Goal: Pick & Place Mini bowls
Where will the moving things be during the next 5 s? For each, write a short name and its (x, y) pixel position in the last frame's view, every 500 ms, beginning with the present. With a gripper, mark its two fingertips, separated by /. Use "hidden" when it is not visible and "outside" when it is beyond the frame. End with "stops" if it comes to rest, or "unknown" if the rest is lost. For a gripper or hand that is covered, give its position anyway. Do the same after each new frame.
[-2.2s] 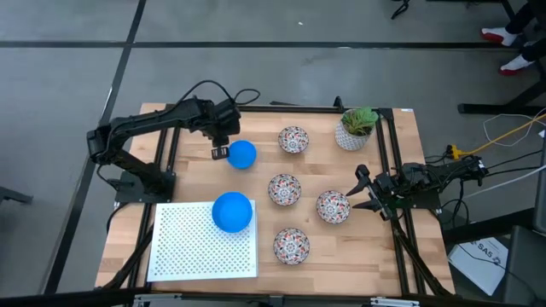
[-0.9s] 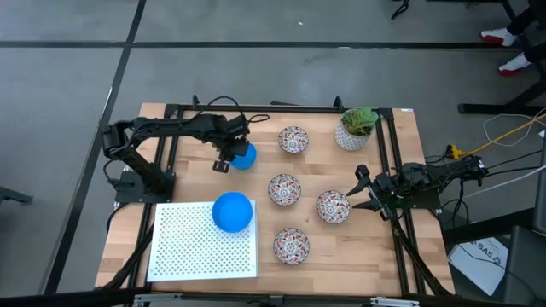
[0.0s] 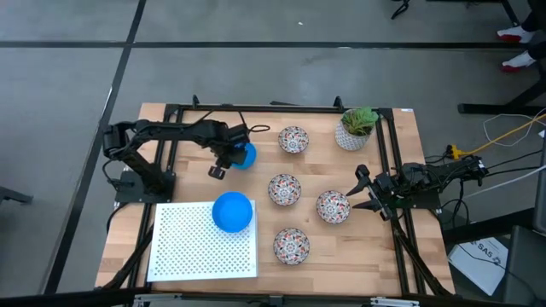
small blue bowl: (241, 154) (242, 154) (242, 154) (244, 143) (246, 131) (248, 140) (250, 166) (246, 183) (235, 200) (231, 204) (232, 206)
robot's left gripper: (234, 162)/(232, 165) (235, 162)/(233, 165) (234, 163)/(233, 165) (235, 158)/(235, 158) (240, 140)/(240, 140) (247, 155)/(247, 155) (246, 184)/(246, 185) (241, 201)/(241, 201) (228, 223)/(228, 223) (223, 223)/(223, 223) (225, 220)/(223, 226)

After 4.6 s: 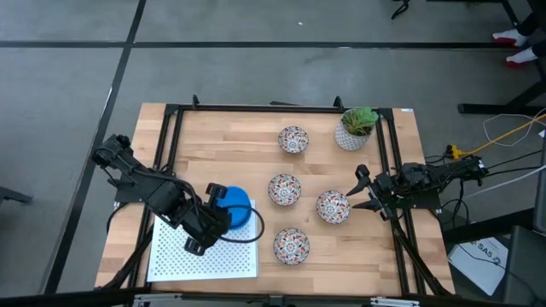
small blue bowl: (231, 204) (232, 207) (232, 211) (231, 213) (229, 215) (225, 219) (213, 231) (206, 239) (206, 239) (199, 240) (184, 241)
large blue bowl: (230, 210) (231, 210) (231, 212) (230, 213) (228, 215) (225, 219) (213, 231) (206, 239) (206, 239) (199, 240) (184, 241)
robot's left gripper: (224, 222)/(223, 223) (228, 225)/(226, 233) (228, 228)/(226, 233) (254, 212)/(254, 212) (264, 189)/(264, 189) (253, 202)/(253, 203) (232, 218)/(232, 218) (247, 224)/(247, 224) (244, 234)/(244, 234) (229, 244)/(229, 244) (214, 250)/(214, 250)

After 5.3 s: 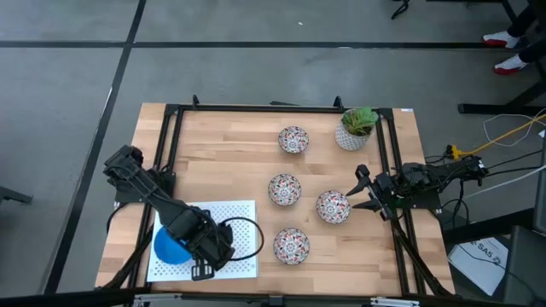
robot's left gripper: (207, 252)/(207, 252) (231, 234)/(231, 234) (260, 183)/(260, 183) (273, 140)/(273, 140) (279, 126)/(279, 126) (282, 129)/(282, 129) (281, 127)/(281, 127) (278, 119)/(279, 126) (280, 120)/(280, 127) (285, 137)/(285, 144) (287, 147)/(285, 152)

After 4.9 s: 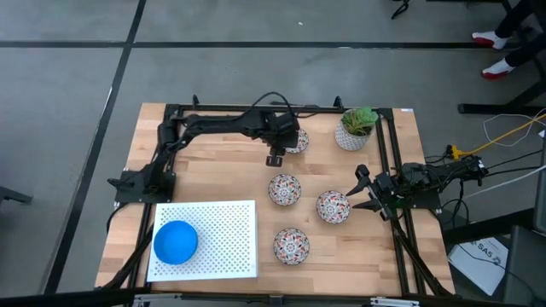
patterned mini bowl: (293, 140) (293, 140) (293, 140) (293, 139) (293, 138) (298, 138) (299, 141) (286, 157) (274, 162) (262, 173) (248, 201)
robot's left gripper: (286, 145)/(285, 151) (292, 148)/(290, 154) (290, 146)/(289, 152) (292, 148)/(292, 153) (293, 151)/(293, 151) (298, 149)/(298, 150) (300, 156)/(300, 156) (284, 173)/(284, 173) (274, 183)/(274, 183) (262, 189)/(262, 190) (244, 218)/(244, 219)

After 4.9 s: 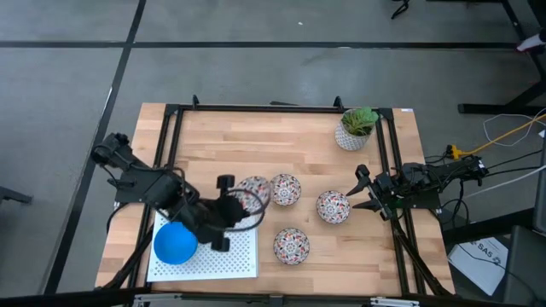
patterned mini bowl: (253, 194) (231, 225) (227, 229) stops
robot's left gripper: (250, 213)/(250, 213) (225, 244)/(225, 244) (223, 247)/(223, 247) (224, 250)/(224, 251) (226, 248)/(225, 254) (225, 233)/(223, 239) (211, 182)/(211, 187) (206, 153)/(207, 155) (199, 143)/(199, 144) (201, 140)/(202, 141) (206, 143)/(207, 145)

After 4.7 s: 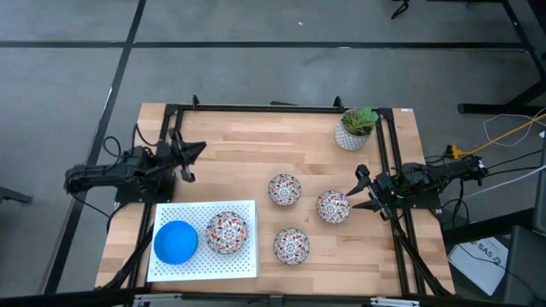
robot's right gripper: (351, 208)/(345, 197) (351, 208)/(345, 197) (356, 203)/(349, 192) (354, 187)/(350, 175) (340, 190)/(337, 177) (308, 201)/(305, 188) (292, 204)/(290, 191) (288, 203)/(286, 191) (289, 209)/(287, 198) (289, 206)/(287, 196) (287, 202)/(287, 200)

